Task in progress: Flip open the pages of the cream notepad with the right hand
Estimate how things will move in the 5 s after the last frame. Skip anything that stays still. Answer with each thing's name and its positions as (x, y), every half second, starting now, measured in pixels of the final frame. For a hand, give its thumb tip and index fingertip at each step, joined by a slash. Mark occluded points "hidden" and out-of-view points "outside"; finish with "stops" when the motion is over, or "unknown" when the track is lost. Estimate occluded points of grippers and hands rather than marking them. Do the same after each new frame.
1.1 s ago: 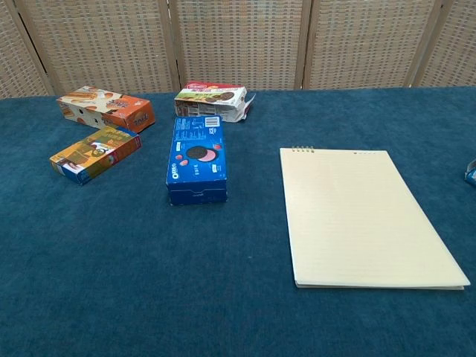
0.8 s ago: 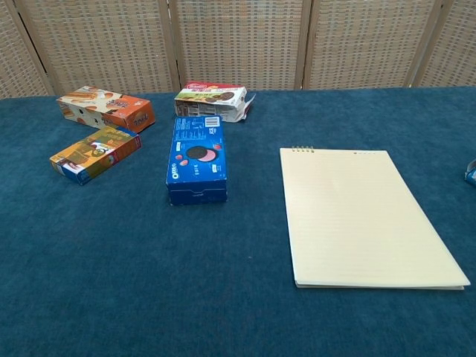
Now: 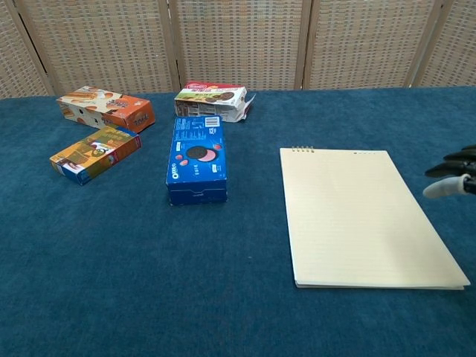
cream spiral notepad: (361, 221) (361, 221) (361, 221) (358, 219) (349, 209) (347, 207) (332, 197) (326, 195) (335, 204) (368, 235) (401, 274)
right robot hand: (475, 263)/(424, 193) (460, 289)/(400, 223) (445, 293)/(389, 235) (437, 286)/(391, 237) (422, 255)/(391, 238) (416, 252)/(390, 235) (388, 225)/(367, 211) (372, 212)/(357, 199) (382, 210)/(370, 198) (432, 234)/(417, 218) (473, 262)/(457, 241)

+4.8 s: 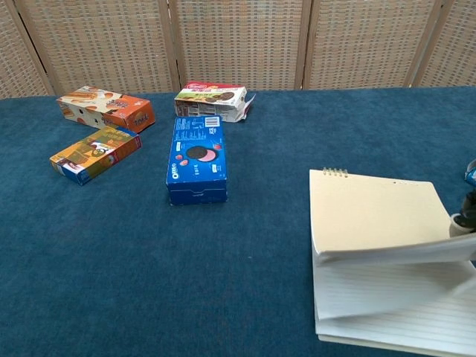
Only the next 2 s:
cream spiral notepad: (393, 263) (412, 289) (410, 270) (404, 230) (402, 215)
right robot hand: (473, 262)/(457, 241) outside outside (448, 113)/(458, 102) (443, 91)/(455, 84)

